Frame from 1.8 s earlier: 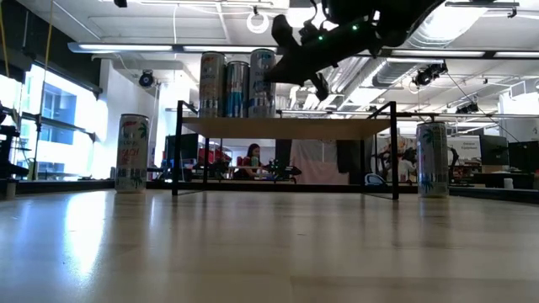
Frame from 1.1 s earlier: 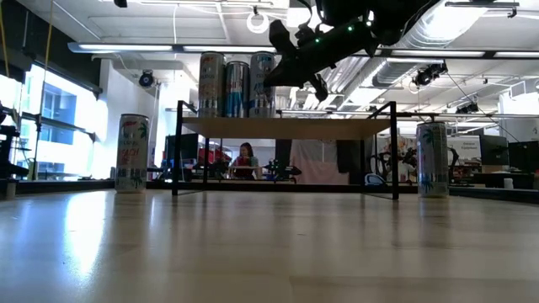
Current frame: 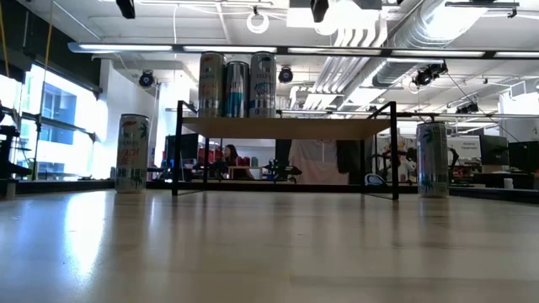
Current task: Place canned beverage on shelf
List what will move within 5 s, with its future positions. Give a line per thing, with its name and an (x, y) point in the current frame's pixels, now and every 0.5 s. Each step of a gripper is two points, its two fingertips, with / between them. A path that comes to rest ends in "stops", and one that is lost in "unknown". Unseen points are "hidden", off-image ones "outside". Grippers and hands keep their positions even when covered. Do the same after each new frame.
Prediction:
robot's right gripper: outside outside outside outside outside outside outside/(304, 14) (345, 46)/(369, 53) (387, 80)/(416, 81) (400, 106)/(430, 101) (412, 132)/(445, 127)

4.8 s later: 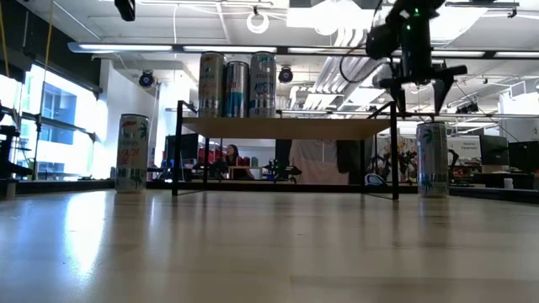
white peach Celsius can: (432, 160) (431, 160) (430, 160) (436, 156) (407, 106) (377, 56) (347, 58) (316, 60) (327, 66) (334, 71) (335, 75)
robot's left gripper: outside outside outside outside outside outside outside outside outside (263, 15)/(263, 15) (305, 46)/(305, 46)
robot's right gripper: (403, 117)/(434, 113) (406, 141)/(438, 138) (412, 147)/(444, 143) (418, 143)/(441, 139) (393, 95)/(411, 93) (369, 43)/(386, 48) (336, 18)/(351, 30) (311, 38)/(325, 50) (319, 47)/(333, 56) (326, 52)/(341, 60) (326, 55)/(341, 63)

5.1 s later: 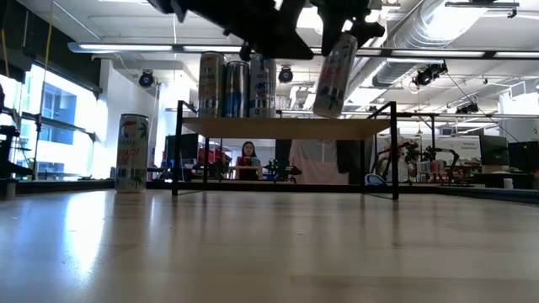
robot's left gripper: (311, 54)/(311, 54) (329, 70)/(329, 70) (327, 76)/(327, 76) (325, 79)/(325, 79) (325, 80)/(325, 80) (324, 80)/(324, 80) (324, 81)/(324, 81) (324, 81)/(324, 81) (322, 83)/(322, 83) (320, 85)/(320, 85) (319, 87)/(319, 87)

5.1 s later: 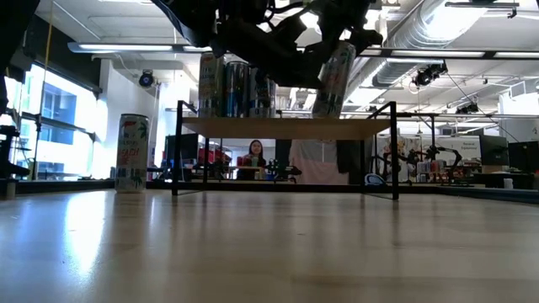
robot's left gripper: (319, 87)/(319, 87) (318, 88)/(318, 88) (322, 100)/(322, 100) (319, 83)/(319, 83) (300, 53)/(300, 53) outside outside outside outside outside outside
robot's right gripper: (324, 63)/(340, 71) (324, 64)/(342, 73) (322, 64)/(342, 73) (327, 62)/(345, 72) (324, 55)/(341, 66) (326, 46)/(342, 59) (332, 28)/(346, 44) (333, 10)/(346, 30) outside/(343, 14) outside/(344, 13) outside/(338, 8)

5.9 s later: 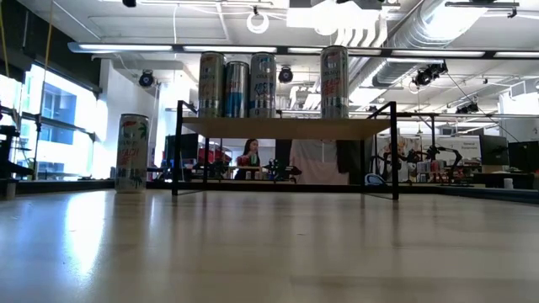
white peach Celsius can: (334, 84) (334, 84) (334, 84) (334, 84) (334, 84) (334, 84) (334, 84) (335, 84) (336, 85) (329, 87) (320, 89)
robot's right gripper: outside/(336, 4) outside/(379, 2) outside/(405, 30) (363, 60)/(374, 77) (340, 63)/(358, 77) (332, 75)/(356, 83) (327, 84)/(352, 90) (325, 86)/(350, 92) (324, 87)/(347, 93) (327, 89)/(344, 93) (313, 92)/(327, 97)

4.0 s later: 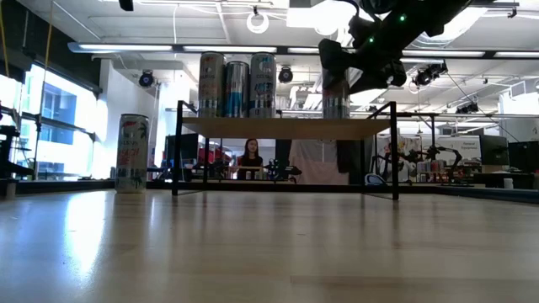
white peach Celsius can: (336, 85) (329, 87) (320, 89) (309, 90) (300, 91) (296, 92) stops
robot's right gripper: (324, 87)/(347, 93) (327, 89)/(344, 93) (313, 92)/(327, 97) (303, 94)/(315, 100) (294, 92)/(305, 97) (292, 93)/(303, 98) (287, 95)/(299, 101) stops

